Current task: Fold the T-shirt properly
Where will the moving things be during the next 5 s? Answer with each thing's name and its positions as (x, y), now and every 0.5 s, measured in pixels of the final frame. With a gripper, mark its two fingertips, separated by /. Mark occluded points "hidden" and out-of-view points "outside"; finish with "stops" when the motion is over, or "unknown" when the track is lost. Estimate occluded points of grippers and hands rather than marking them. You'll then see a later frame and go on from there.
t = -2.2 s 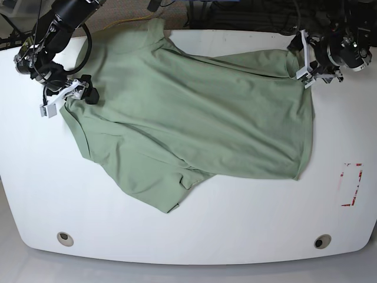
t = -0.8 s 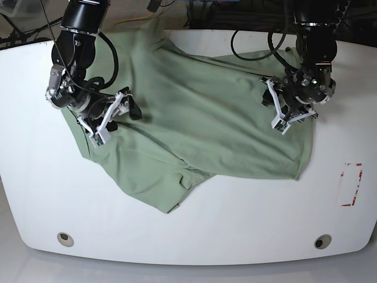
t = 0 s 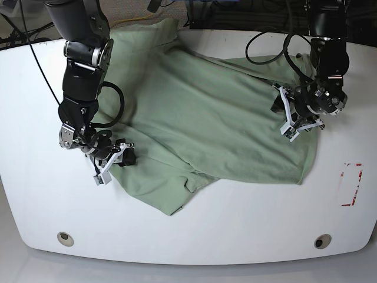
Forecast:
green T-shirt: (190, 115) (189, 115) (189, 116) (182, 121) (176, 128) (169, 133) stops
robot's left gripper: (286, 117)/(274, 107) (290, 121)/(277, 110) (293, 133)/(280, 121) (297, 125)/(284, 113) (298, 124)/(284, 113) (285, 129)/(272, 118) (275, 122)/(255, 105) (267, 109)/(250, 93) (251, 98)/(249, 96) (271, 74)/(269, 72) (274, 53)/(272, 49)
robot's right gripper: (131, 162)/(126, 162) (116, 178)/(110, 178) (107, 164)/(101, 165) (124, 141)/(119, 142) (117, 166)/(111, 165) (106, 173)/(98, 173) (112, 161)/(95, 162) (113, 154)/(96, 154) (115, 152)/(98, 152) stops

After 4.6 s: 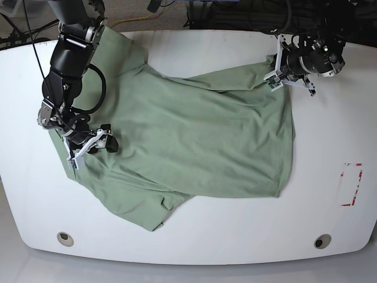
green T-shirt: (168, 132) (169, 131) (169, 130) (170, 130) (170, 130) (171, 130) (181, 125) (192, 114) (194, 110) stops
robot's left gripper: (272, 72)/(271, 71) (276, 48)/(275, 44) (284, 77)/(276, 64) (304, 134)/(290, 122) (288, 148)/(272, 140) (256, 137)/(241, 128) (274, 132)/(260, 122) (288, 120)/(275, 108) (293, 139)/(278, 127) (302, 138)/(287, 127) (314, 138)/(298, 129)
robot's right gripper: (114, 152)/(97, 151) (115, 151)/(98, 151) (115, 150)/(98, 150) (113, 147)/(96, 148) (86, 179)/(69, 177) (91, 164)/(74, 163) (104, 147)/(86, 147) (120, 120)/(101, 124) (108, 163)/(88, 167) (110, 167)/(94, 165) (126, 157)/(108, 158)

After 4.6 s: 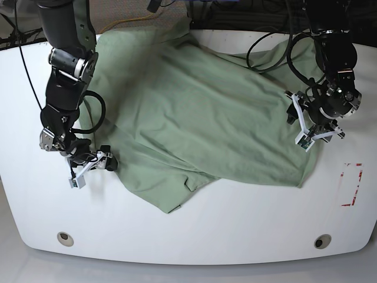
green T-shirt: (194, 108) (195, 108) (196, 108) (197, 108) (197, 108) (194, 112) (191, 115) (196, 167) (219, 244) (219, 242) (207, 179)
robot's left gripper: (304, 138)/(289, 127) (314, 142)/(297, 132) (326, 164)/(302, 158) (332, 159)/(311, 158) (304, 159)/(285, 158) (295, 152)/(294, 152) (308, 170)/(307, 170) (325, 213)/(323, 213) (365, 267)/(364, 267) (356, 255)/(355, 255) (326, 157)/(325, 156)
robot's right gripper: (113, 167)/(97, 165) (126, 157)/(109, 158) (116, 158)/(116, 158) (118, 157)/(117, 157) (117, 157)/(117, 157) (117, 157)/(117, 157) (108, 172)/(107, 172) (84, 221)/(84, 221) outside (52, 263)/(51, 263) (76, 160)/(75, 160)

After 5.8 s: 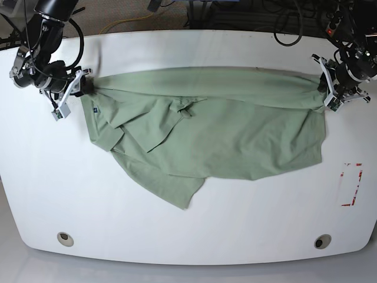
green T-shirt: (203, 127) (205, 121) (205, 121) (205, 120) (205, 120) (205, 120) (201, 119) (197, 118) (198, 117) (201, 116) (201, 116)
robot's left gripper: (326, 98)/(320, 94) (336, 105)/(319, 93) (339, 106)/(323, 94) (316, 98)/(301, 84) (316, 86)/(300, 74) (333, 85)/(318, 73) (350, 94)/(335, 81) (313, 106)/(297, 93) (311, 96)/(296, 85) (314, 94)/(299, 83) (310, 114)/(293, 101)
robot's right gripper: (89, 91)/(83, 93) (86, 85)/(68, 90) (99, 82)/(84, 86) (101, 86)/(86, 90) (105, 92)/(94, 94) (96, 98)/(84, 99) (94, 96)/(82, 97) (91, 93)/(79, 95) (94, 134)/(72, 137) (116, 159)/(98, 160) (131, 153)/(113, 155)

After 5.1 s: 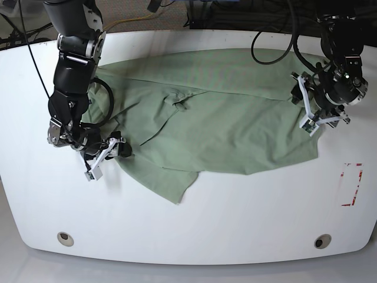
green T-shirt: (201, 116) (202, 115) (202, 115) (203, 114) (202, 114) (201, 114) (201, 116) (204, 131) (209, 189) (226, 243) (253, 220)
robot's left gripper: (313, 122)/(296, 109) (336, 139)/(314, 131) (329, 137)/(308, 135) (304, 143)/(284, 143) (283, 140)/(282, 140) (284, 142)/(283, 142) (288, 143)/(287, 143) (303, 163)/(302, 163) (321, 222)/(320, 221) (358, 281)/(356, 281) (350, 269)/(348, 268)
robot's right gripper: (128, 154)/(115, 155) (122, 151)/(121, 151) (125, 152)/(124, 152) (129, 152)/(129, 152) (130, 151)/(129, 151) (129, 151)/(129, 151) (127, 149)/(127, 149) (109, 175)/(108, 175) (81, 241)/(80, 242) outside outside

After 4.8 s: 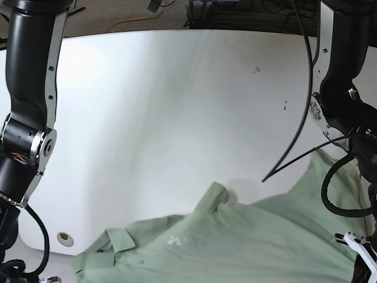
green T-shirt: (236, 250) (278, 175) (274, 166) (274, 162) (279, 161) (269, 157) (243, 149) (208, 143) (197, 143) (193, 143) (193, 143)
robot's left gripper: outside (334, 228)/(332, 227) (336, 166)/(335, 165) (352, 129)/(350, 128) (356, 131)/(342, 125) (350, 128)/(349, 128) (351, 129)/(346, 127) (349, 143)/(325, 134) (309, 140)/(290, 138) (289, 133)/(271, 132) (281, 136)/(280, 136)
robot's right gripper: outside (55, 238)/(55, 239) (106, 188)/(96, 191) (171, 190)/(149, 197) (208, 183)/(188, 192) (211, 177)/(210, 178) (153, 163)/(152, 164) (100, 140)/(99, 140) stops

